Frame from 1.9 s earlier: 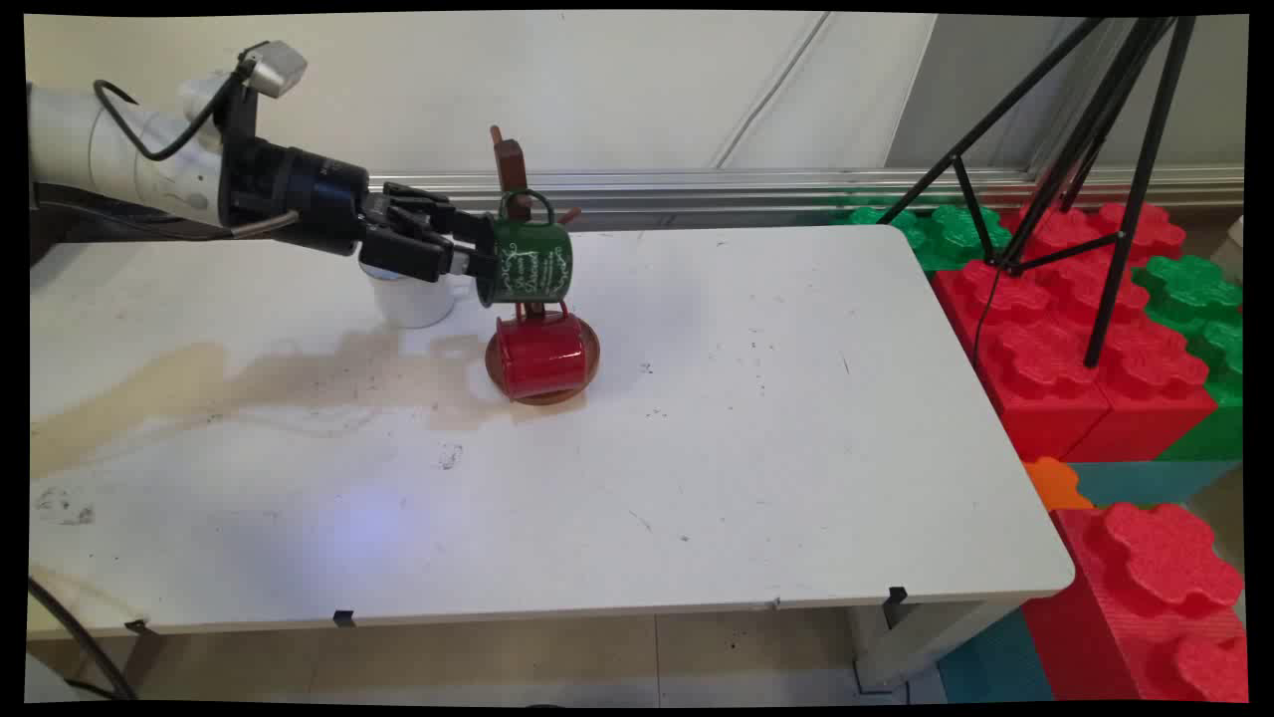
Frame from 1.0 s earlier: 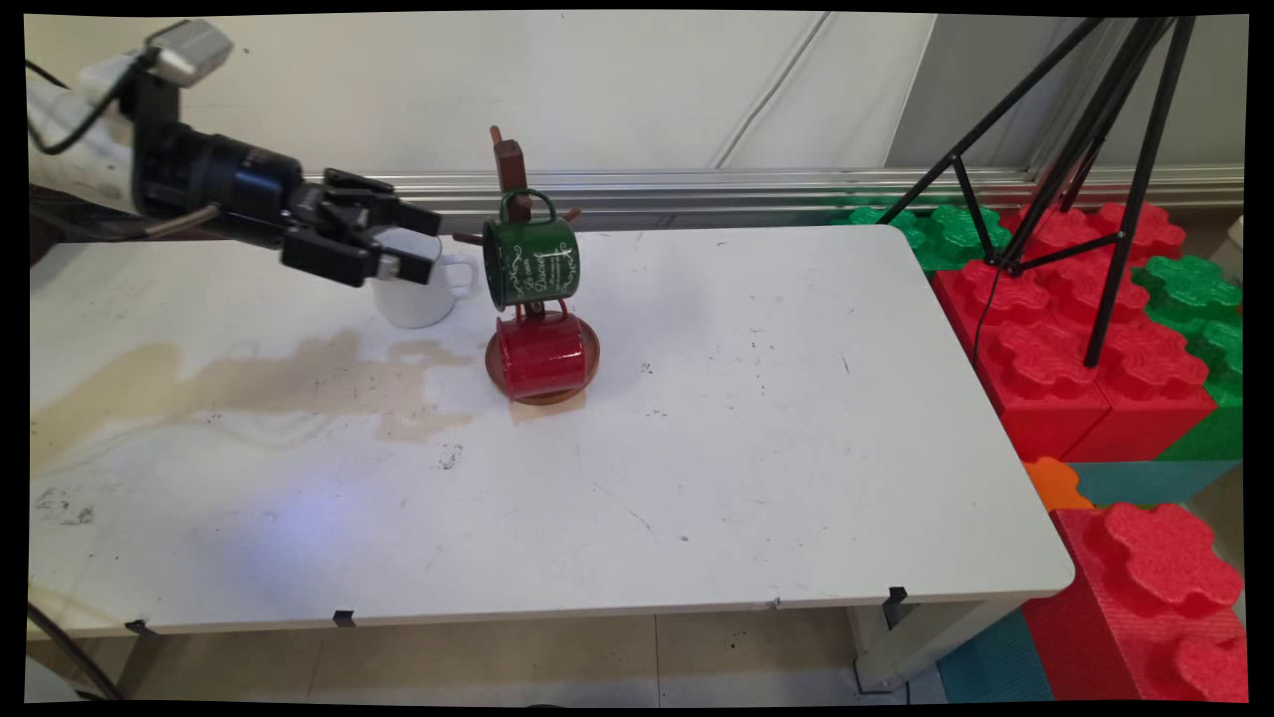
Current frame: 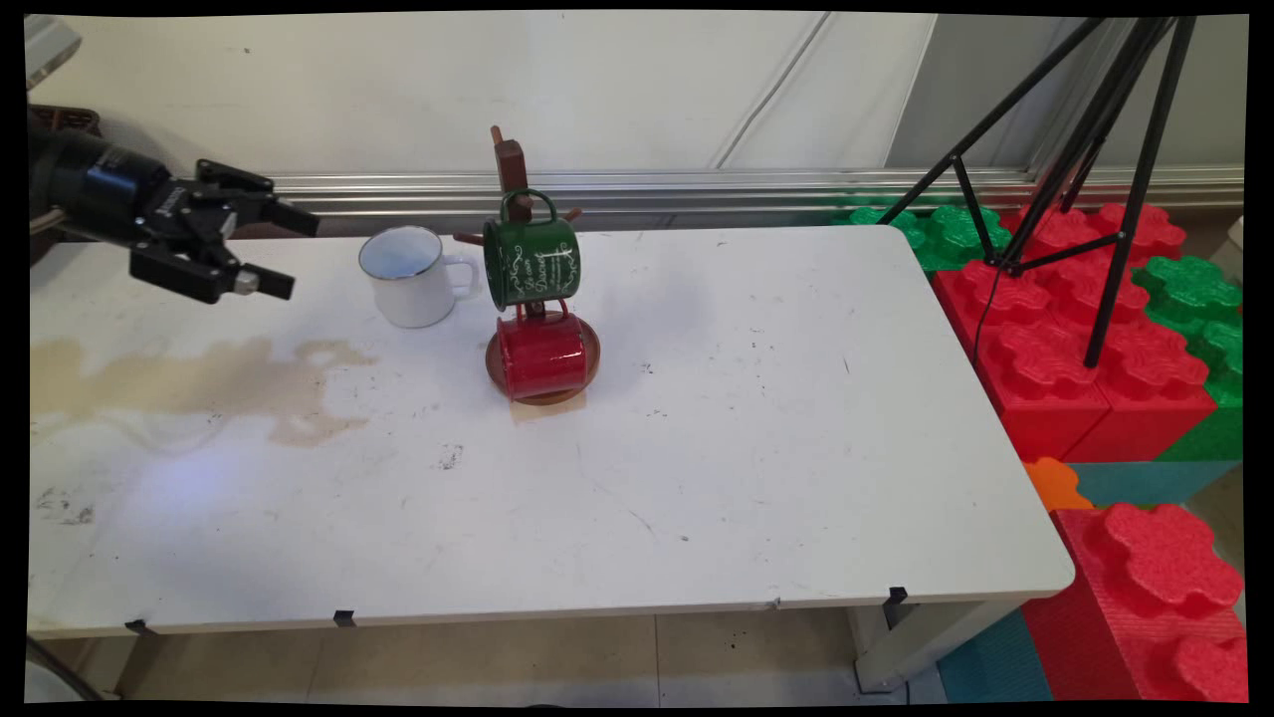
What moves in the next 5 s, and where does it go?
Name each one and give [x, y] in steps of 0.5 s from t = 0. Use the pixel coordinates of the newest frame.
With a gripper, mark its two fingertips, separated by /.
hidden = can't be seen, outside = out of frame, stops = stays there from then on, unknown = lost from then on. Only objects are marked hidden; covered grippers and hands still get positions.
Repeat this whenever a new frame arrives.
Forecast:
black robot gripper: [293, 289]/[316, 225] [259, 299]/[289, 233] [261, 302]/[290, 238] [294, 313]/[318, 252] [338, 347]/[357, 287] [377, 372]/[391, 314] [412, 392]/[422, 336] [445, 404]/[451, 350] [481, 401]/[482, 351] [515, 394]/[515, 348] [537, 393]/[533, 347]

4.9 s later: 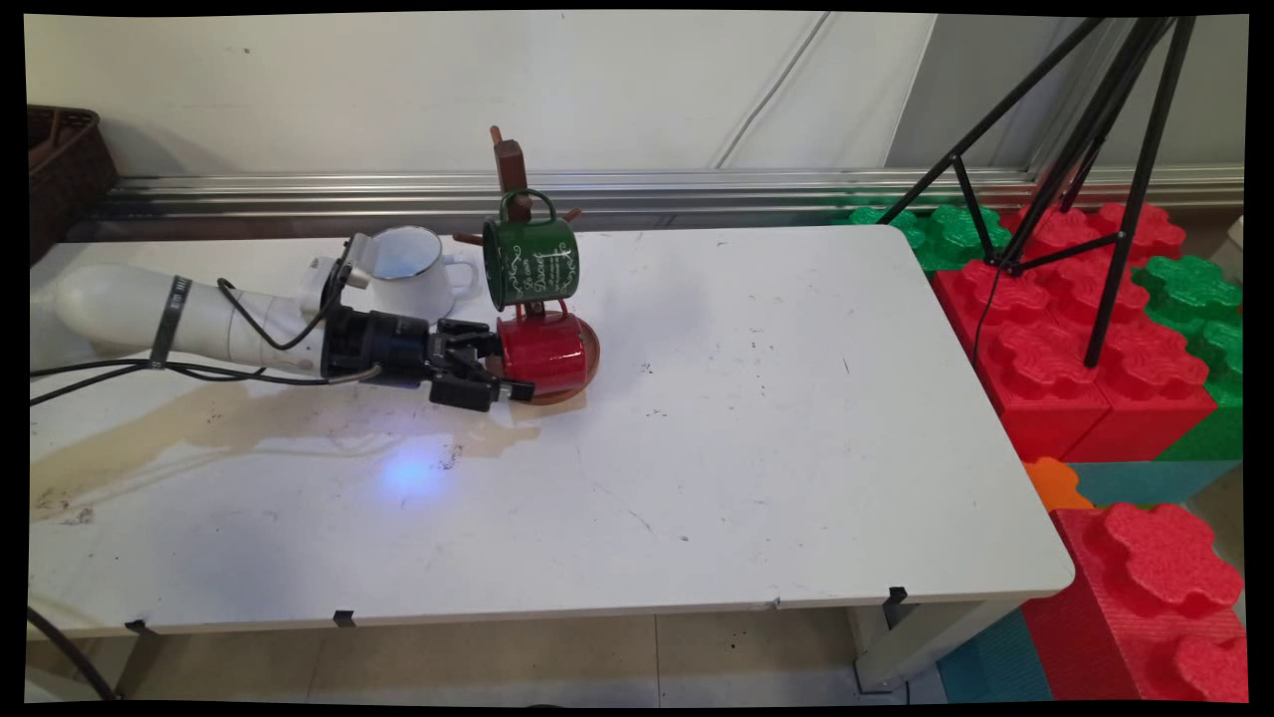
red mug: [541, 353] [543, 351] [539, 353] [541, 353] [538, 358] [531, 378] [516, 394] [474, 399] [420, 386] [368, 375] [327, 371]
black robot gripper: [535, 392]/[532, 347] [547, 394]/[543, 350] [553, 382]/[551, 370] [553, 385]/[551, 373] [551, 388]/[549, 376] [537, 408]/[538, 396] [517, 426]/[522, 414] [472, 438]/[476, 426] [410, 430]/[416, 418] [358, 419]/[364, 410] [315, 417]/[321, 407]

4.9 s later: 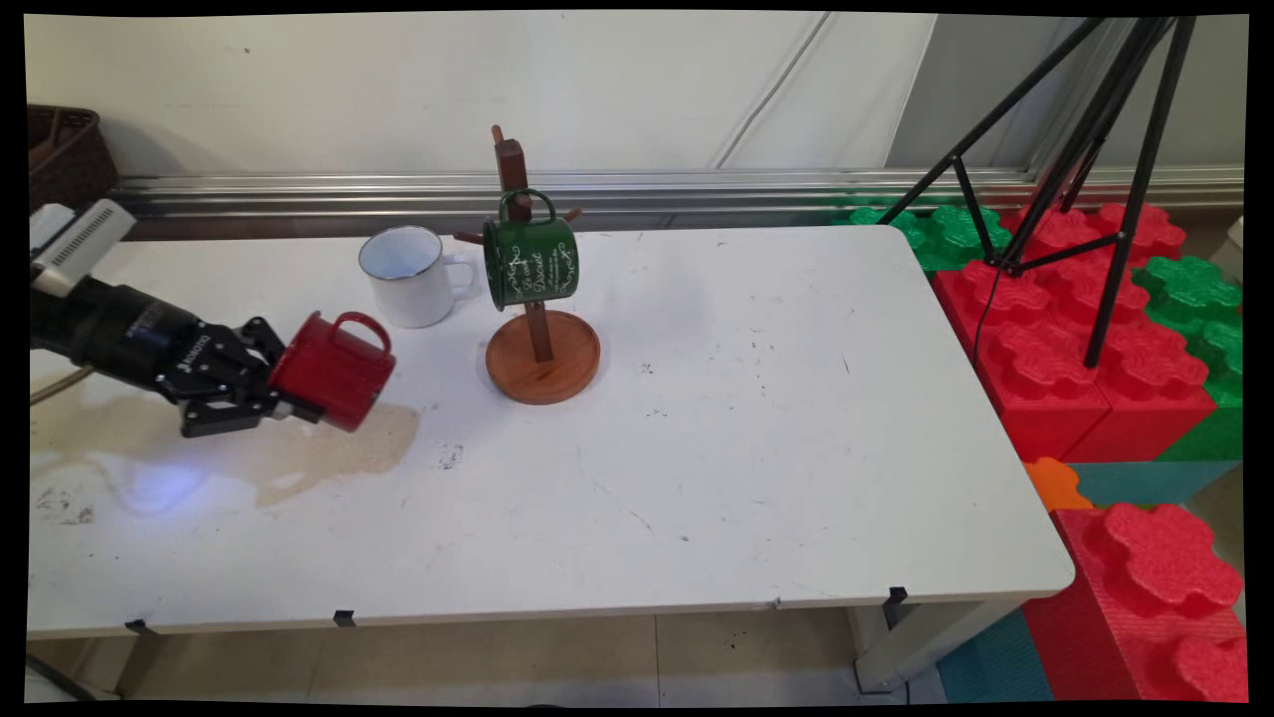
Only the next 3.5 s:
red mug: [332, 370] [296, 377] [281, 384] [281, 387] [281, 390] [281, 393] [282, 394] [289, 406]
black robot gripper: [321, 416]/[326, 406] [280, 422]/[286, 413] [263, 426]/[269, 416] [262, 429]/[268, 419] [261, 432]/[267, 422] [259, 435]/[265, 425] [260, 436]/[266, 426] [240, 456]/[268, 402]

